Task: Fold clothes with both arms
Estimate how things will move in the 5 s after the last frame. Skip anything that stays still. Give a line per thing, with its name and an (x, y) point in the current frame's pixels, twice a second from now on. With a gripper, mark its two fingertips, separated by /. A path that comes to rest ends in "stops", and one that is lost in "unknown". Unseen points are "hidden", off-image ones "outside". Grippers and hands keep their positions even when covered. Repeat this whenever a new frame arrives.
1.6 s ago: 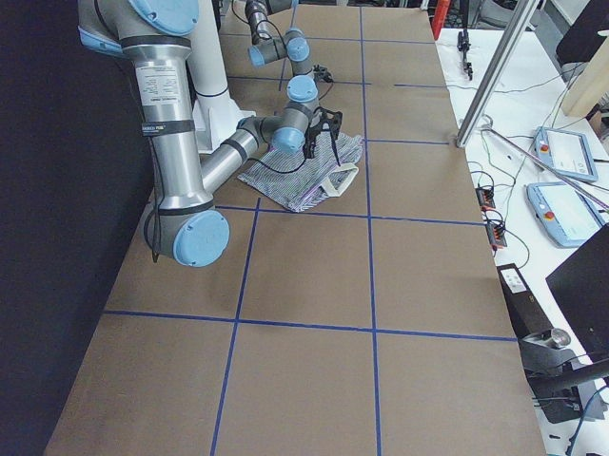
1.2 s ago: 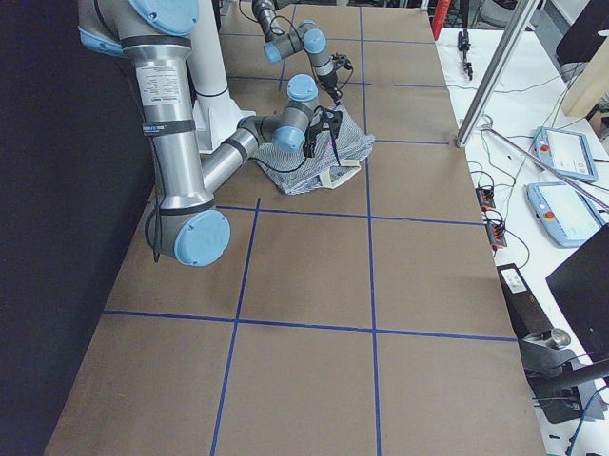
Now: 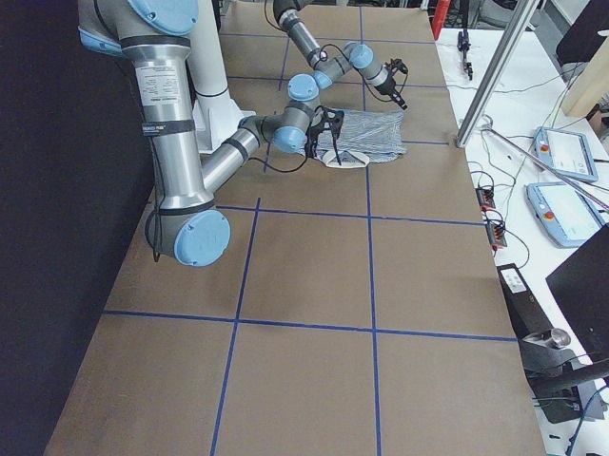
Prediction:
robot's left gripper: (403, 107)/(405, 109) (405, 97)/(412, 107) (387, 90)/(392, 99) (358, 78)/(361, 86) (350, 72)/(352, 80) (349, 71)/(351, 78) (348, 71)/(350, 79) (348, 72)/(349, 80) stops
robot's right gripper: (320, 133)/(315, 155) (321, 134)/(316, 156) (323, 133)/(318, 152) (323, 128)/(319, 145) (311, 133)/(309, 146) (303, 140)/(302, 152) (302, 140)/(302, 152) (301, 141)/(301, 153) (302, 144)/(302, 155) (305, 150)/(305, 161) (303, 161)/(305, 172)

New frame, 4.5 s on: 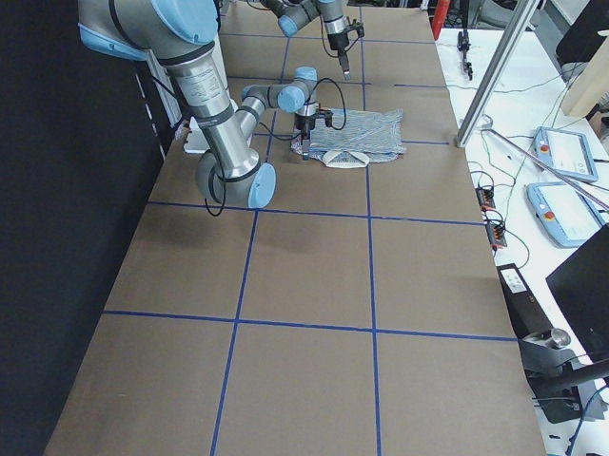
robot's right gripper: (305, 149)/(305, 160) (303, 161)/(305, 172) (309, 145)/(312, 156) (311, 141)/(315, 152) (309, 146)/(313, 157) (310, 151)/(314, 162) (314, 165)/(319, 176) (327, 161)/(333, 172) (347, 147)/(353, 158) (350, 149)/(356, 159) (359, 159)/(367, 170)

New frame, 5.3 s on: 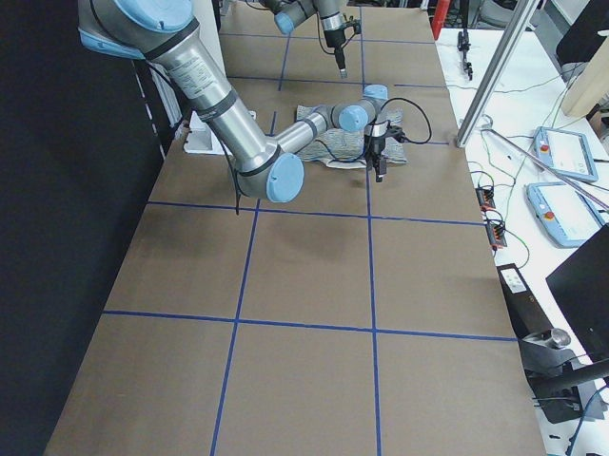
robot's left gripper: (344, 72)/(345, 79) (339, 73)/(341, 80) (312, 92)/(318, 101) (298, 103)/(306, 113) (299, 104)/(307, 115) (300, 108)/(306, 114) (302, 110)/(302, 111) (301, 108)/(301, 109) (302, 106)/(303, 107) stops
robot's right gripper: (369, 170)/(378, 181) (374, 150)/(383, 163) (358, 134)/(363, 150) (354, 133)/(358, 149) (354, 134)/(357, 150) (353, 134)/(357, 150) (353, 135)/(357, 151) (347, 134)/(349, 151) (322, 126)/(314, 141) (311, 129)/(296, 140) (308, 136)/(291, 145)

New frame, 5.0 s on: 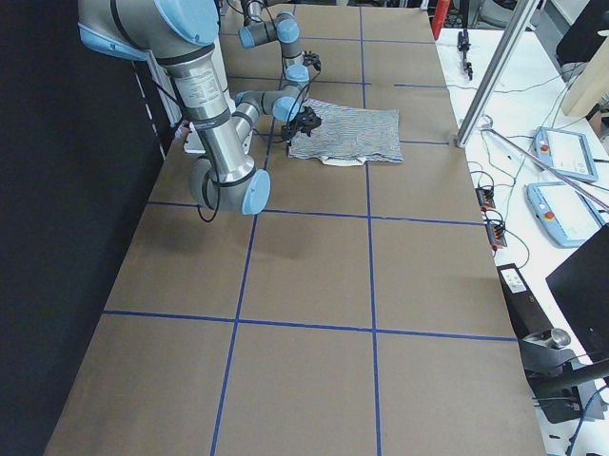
striped shirt with white collar: (344, 134) (344, 134) (344, 134) (344, 134) (344, 134) (342, 134) (341, 134) (338, 134) (335, 134) (332, 134) (338, 135)
robot's left gripper: (303, 103)/(303, 104) (303, 103)/(304, 103) (304, 103)/(304, 103) (304, 103)/(304, 103) (304, 103)/(304, 103) (304, 103)/(304, 103) (303, 102)/(303, 102) (287, 98)/(287, 98) (279, 95)/(279, 96) (293, 97)/(293, 97) (298, 100)/(298, 100)
robot's right gripper: (308, 136)/(290, 145) (305, 138)/(287, 146) (305, 139)/(288, 147) (305, 141)/(288, 148) (300, 144)/(292, 148) (297, 144)/(295, 144) (296, 141)/(295, 142) (285, 136)/(283, 136) (282, 133)/(280, 133) (300, 135)/(299, 136) (304, 136)/(303, 136)

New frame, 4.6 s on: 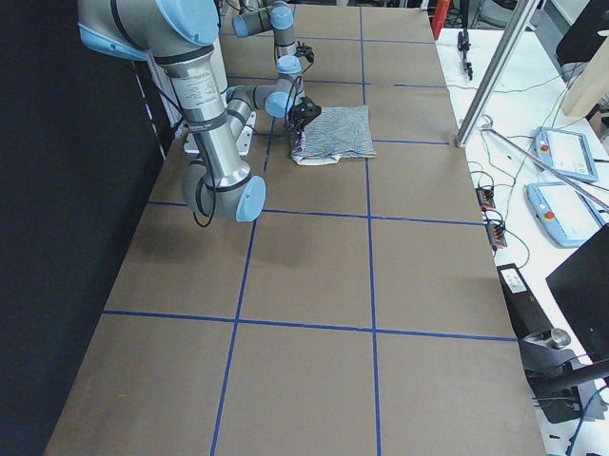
striped shirt with white collar: (331, 134) (340, 135) (348, 135) (355, 136) stops
robot's left gripper: (293, 98)/(294, 98) (301, 99)/(301, 99) (338, 100)/(339, 100) (374, 81)/(380, 87) (375, 79)/(382, 87) (359, 98)/(364, 106) (358, 104)/(362, 109) (361, 107)/(363, 111) (363, 110)/(365, 113) (369, 107)/(369, 107) (374, 103)/(374, 103)
robot's right gripper: (302, 135)/(301, 136) (307, 135)/(306, 136) (346, 130)/(345, 131) (390, 132)/(383, 140) (403, 130)/(390, 145) (413, 131)/(401, 148) (416, 132)/(404, 149) stops

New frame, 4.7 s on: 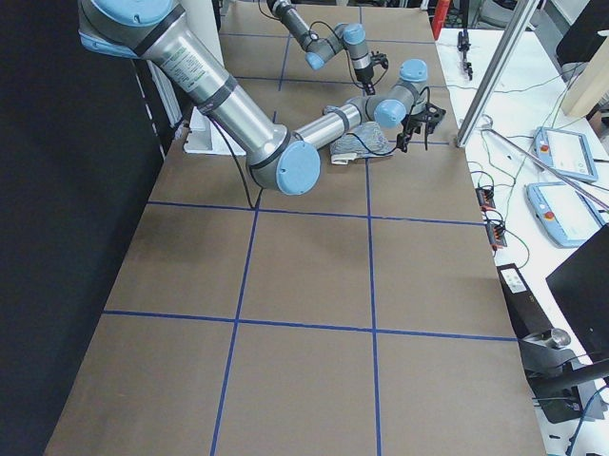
robot's left gripper: (373, 104)/(373, 104) (374, 102)/(375, 102) (383, 85)/(387, 93) (394, 47)/(396, 56) outside/(385, 10) outside outside outside stops
robot's right gripper: (417, 134)/(404, 151) (417, 136)/(405, 153) (424, 143)/(413, 162) (429, 184)/(423, 207) (390, 257)/(394, 288) (335, 280)/(341, 315) (329, 284)/(335, 318) (332, 288)/(337, 323) (328, 295)/(332, 330) (328, 303)/(330, 338) (338, 308)/(340, 342)

